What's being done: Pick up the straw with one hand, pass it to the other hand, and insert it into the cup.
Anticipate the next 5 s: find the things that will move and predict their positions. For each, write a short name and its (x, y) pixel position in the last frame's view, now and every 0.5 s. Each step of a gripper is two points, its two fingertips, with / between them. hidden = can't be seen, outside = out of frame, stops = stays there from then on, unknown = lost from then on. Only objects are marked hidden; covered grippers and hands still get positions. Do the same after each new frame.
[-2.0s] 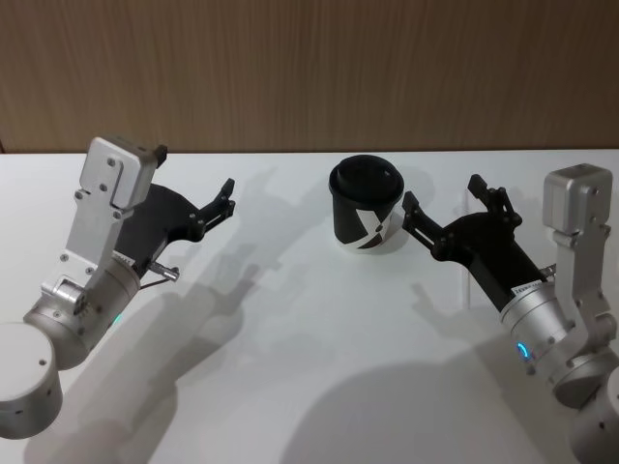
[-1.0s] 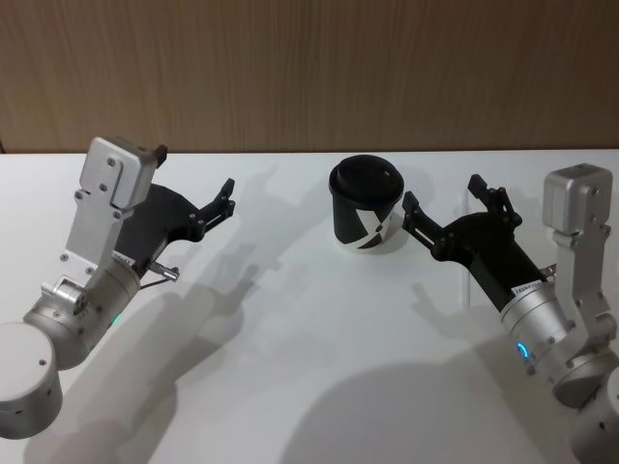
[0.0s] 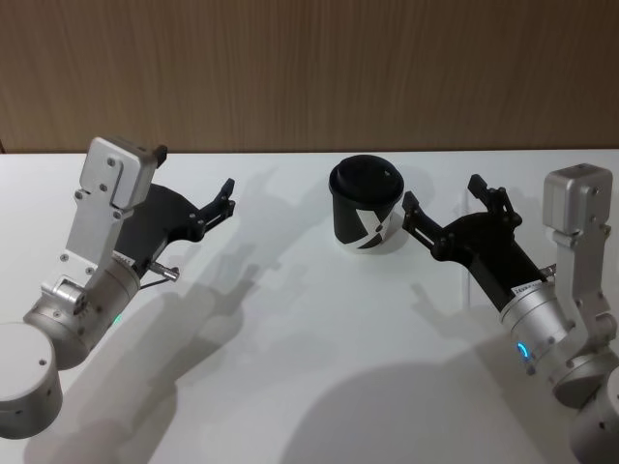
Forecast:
robot's right gripper: (410, 196)/(474, 178) (410, 196)/(474, 178) (412, 195)/(477, 178) (429, 206)/(495, 191) (444, 233)/(508, 221) (448, 253)/(511, 243) (444, 264)/(505, 254) (438, 267)/(499, 259) (436, 269)/(496, 263) (437, 271)/(494, 264) (449, 270)/(482, 265)

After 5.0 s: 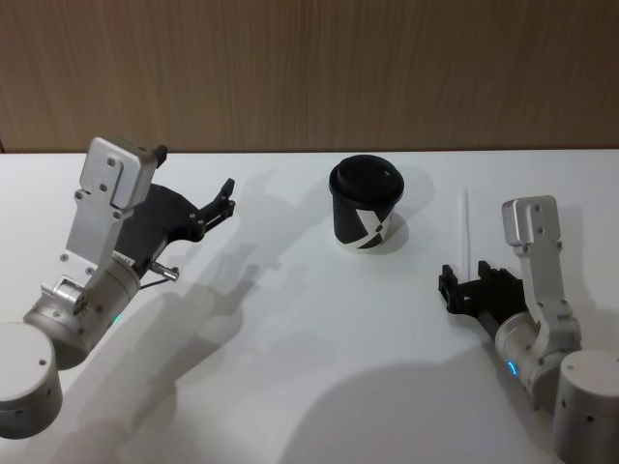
white straw: (465, 248) (455, 245) (452, 242) (456, 213) (461, 166) (458, 121) (423, 94) (396, 84) (385, 82) stops
robot's left gripper: (164, 148)/(228, 182) (164, 148)/(229, 182) (164, 148)/(229, 182) (164, 148)/(228, 182) (164, 148)/(229, 182) (164, 148)/(229, 182) (164, 148)/(228, 182) (164, 148)/(229, 182) (178, 142)/(240, 173) (205, 127)/(261, 149) (246, 108)/(291, 118)
robot's right gripper: (449, 270)/(482, 265) (464, 269)/(470, 269) (467, 270)/(469, 269) (485, 247)/(487, 246) (505, 204)/(507, 203) (498, 170)/(500, 169) (473, 145)/(476, 143) (455, 139)/(457, 137) (449, 137)/(451, 135) stops

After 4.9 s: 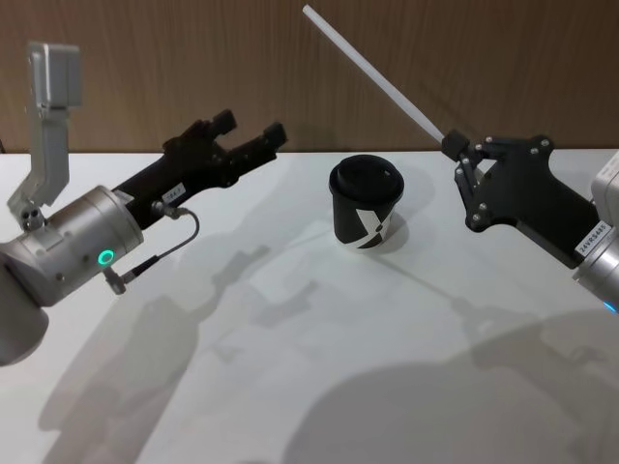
white straw: (381, 81) (381, 81) (381, 81) (381, 81) (381, 82) (378, 84) (376, 87) stops
robot's left gripper: (236, 112)/(284, 125) (297, 91)/(334, 94) (339, 83)/(376, 82) (352, 77)/(390, 72) (358, 73)/(394, 66) (367, 69)/(388, 66) (371, 70)/(377, 69) (371, 70)/(373, 70) (369, 71)/(370, 70) (373, 71)/(374, 71) (376, 69)/(378, 70)
robot's right gripper: (447, 137)/(449, 135) (447, 137)/(449, 135) (447, 137)/(449, 135) (447, 137)/(449, 135) (447, 137)/(449, 135) (447, 137)/(449, 135) (447, 137)/(449, 135) (447, 137)/(449, 135) (438, 142)/(452, 126) (421, 156)/(465, 108) (414, 166)/(475, 101)

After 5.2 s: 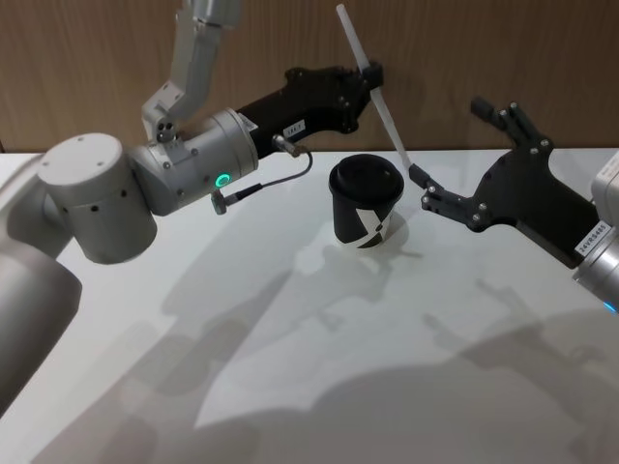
white straw: (374, 91) (378, 87) (382, 86) (385, 93) (386, 96) (387, 99) (389, 99) (393, 103) (394, 104) (395, 110) (397, 135)
robot's left gripper: (376, 68)/(378, 69) (383, 64)/(385, 66) (389, 65)/(390, 67) (392, 72)/(394, 74) (393, 77)/(394, 79) (394, 76)/(396, 78) (396, 77)/(398, 79) (402, 81)/(404, 83) (402, 81)/(403, 83) (403, 85)/(404, 86) (399, 78)/(416, 95)

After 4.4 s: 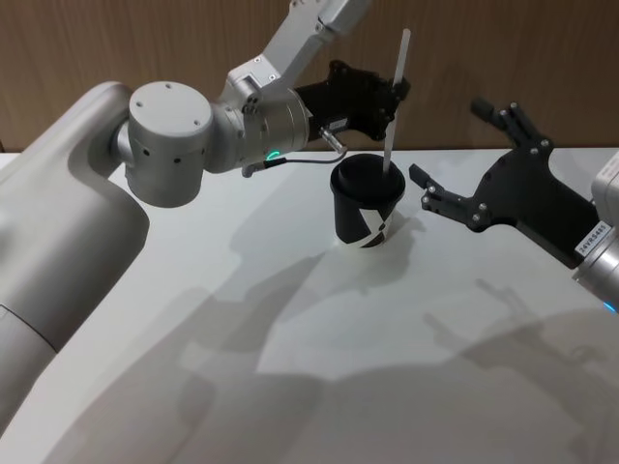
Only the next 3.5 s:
white straw: (395, 105) (396, 130) (398, 155) (399, 160) stops
robot's left gripper: (403, 84)/(404, 86) (400, 80)/(413, 93) (390, 71)/(424, 105) (352, 81)/(399, 124) (324, 95)/(373, 137) (311, 91)/(361, 133) (310, 77)/(362, 117) (311, 70)/(364, 109)
robot's right gripper: (414, 166)/(475, 101) (414, 166)/(475, 101) (414, 166)/(475, 101) (423, 136)/(488, 75) (434, 72)/(504, 26) (410, 66)/(475, 29) (395, 96)/(455, 59) (389, 109)/(447, 72)

